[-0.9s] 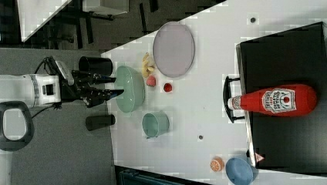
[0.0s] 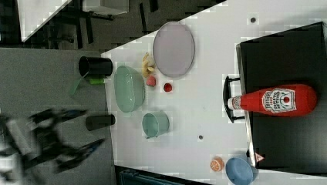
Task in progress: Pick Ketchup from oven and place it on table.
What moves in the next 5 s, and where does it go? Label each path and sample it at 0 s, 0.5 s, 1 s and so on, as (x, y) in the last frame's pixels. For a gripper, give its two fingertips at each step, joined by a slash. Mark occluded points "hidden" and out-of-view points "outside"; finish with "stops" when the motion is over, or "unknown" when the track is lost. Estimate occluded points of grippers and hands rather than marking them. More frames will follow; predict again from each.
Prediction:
red ketchup bottle: (277, 101) (277, 101) (277, 101) (282, 100) (289, 100) (248, 92) (201, 84) (187, 93) (173, 103) (191, 103) (200, 102)
black robot gripper: (88, 111)/(105, 140) (156, 97)/(168, 131) (223, 84)/(231, 122) (257, 81)/(260, 119) (281, 82)/(278, 117) (242, 78)/(242, 107) (195, 74)/(198, 96) (182, 86)/(187, 102) (169, 97)/(176, 109) (187, 97)/(195, 108) (187, 91)/(197, 105)

